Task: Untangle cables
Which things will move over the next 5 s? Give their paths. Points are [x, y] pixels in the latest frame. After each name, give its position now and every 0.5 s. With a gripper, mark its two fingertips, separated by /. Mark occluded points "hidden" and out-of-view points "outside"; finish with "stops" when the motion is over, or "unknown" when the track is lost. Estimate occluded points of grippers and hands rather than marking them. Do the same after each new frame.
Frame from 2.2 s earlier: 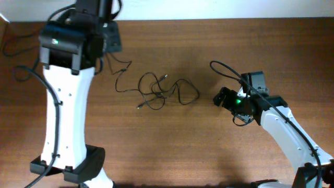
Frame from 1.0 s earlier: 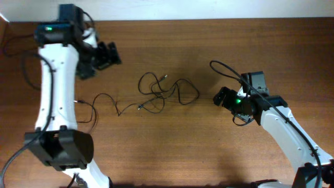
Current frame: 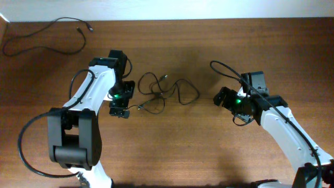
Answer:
black cable with silver plug: [114, 109] [120, 107] [123, 96] [118, 62] [114, 82] [110, 103] [108, 111] [108, 110] [105, 73] [94, 58] [78, 72]
robot's left gripper: [127, 118]/[131, 98] [124, 114]/[125, 104] [118, 69]/[118, 69] [104, 33]/[104, 33] [43, 76]/[54, 68] [67, 80]/[91, 65] [96, 96]/[115, 85] [104, 100]/[111, 97] [84, 33]/[84, 33] [82, 21]/[82, 21] [47, 58]/[47, 58]

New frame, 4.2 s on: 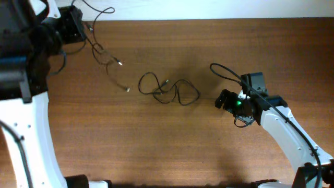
black cable with silver plug: [103, 49] [87, 64] [72, 78] [62, 88] [60, 89] [61, 88] [57, 86] [54, 84] [50, 82] stops
robot's left gripper: [81, 13]/[81, 13] [76, 40]/[76, 40] [18, 51]/[18, 51] outside/[6, 70] [35, 104]/[52, 86] [34, 118]/[50, 101] [28, 95]/[29, 95] outside/[7, 62] outside/[16, 86] [35, 50]/[58, 45] [54, 63]/[71, 64]

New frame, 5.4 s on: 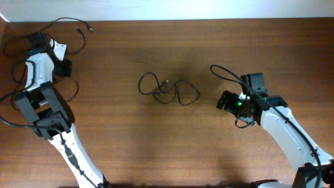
robot's left gripper: [55, 69]/[70, 71] [66, 74]/[66, 74] [68, 58]/[68, 58] [61, 60]/[62, 60] [55, 79]/[65, 76] [66, 102]/[81, 93] [64, 100]/[78, 90] [73, 106]/[73, 106] [59, 103]/[59, 103] [56, 94]/[57, 93] [13, 90]/[15, 87]

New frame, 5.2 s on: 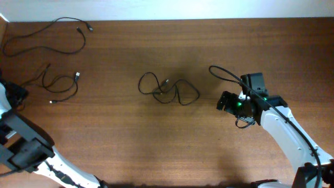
black cable with silver plug: [53, 84] [53, 84] [47, 78] [43, 77] stops
thin black cable: [169, 90] [169, 90] [169, 90] [169, 90] [169, 90] [169, 90] [169, 90] [169, 90] [168, 80] [171, 64] [192, 70]
robot's left gripper: [12, 110]/[21, 100] [19, 106]/[29, 102] [15, 76]/[15, 76] outside/[21, 80] [64, 27]/[82, 19] [145, 73]/[164, 73] [129, 76]/[145, 76] [132, 86]/[143, 85] [140, 86]/[140, 86] [160, 55]/[160, 55] [169, 51]/[169, 51]
robot's right gripper: [219, 103]/[240, 113] [219, 103]/[240, 113] [219, 103]/[240, 113] [219, 103]/[240, 113] [219, 103]/[240, 113] [219, 103]/[240, 113] [219, 104]/[240, 114] [219, 104]/[240, 114] [219, 104]/[240, 114] [219, 104]/[240, 114] [206, 101]/[224, 110]

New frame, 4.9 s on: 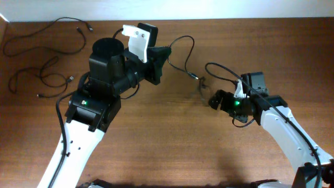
thin black cable: [190, 69] [198, 77] [202, 79] [206, 80] [202, 79] [168, 93] [158, 99] [162, 99] [164, 99] [165, 94] [161, 72]
robot's left gripper: [169, 50]/[169, 50] [178, 53]/[178, 53] [181, 61]/[181, 61] [189, 59]/[189, 59] [176, 47]/[176, 47] [121, 57]/[123, 57] [119, 71]/[135, 67] [148, 69]/[159, 82] [156, 82]/[160, 89] [160, 68]/[160, 68] [154, 28]/[154, 28]
robot's right gripper: [209, 101]/[228, 111] [199, 98]/[213, 105] [217, 89]/[226, 98] [207, 97]/[216, 106] [223, 111]/[227, 113] [217, 103]/[222, 107] [214, 101]/[228, 111] [214, 101]/[231, 112] stops

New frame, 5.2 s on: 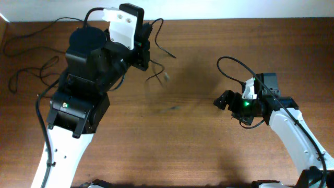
thin black cable: [160, 64] [137, 72] [96, 105] [77, 96] [105, 87] [88, 100] [70, 113] [52, 117] [37, 120] [38, 121] [39, 121]
robot's left gripper: [150, 27]/[150, 27] [109, 42]/[109, 42] [69, 58]/[69, 58] [56, 64]/[56, 64] [81, 57]/[81, 57] [56, 76]/[56, 76] [17, 96]/[17, 96] outside outside outside/[1, 119] outside/[15, 109]

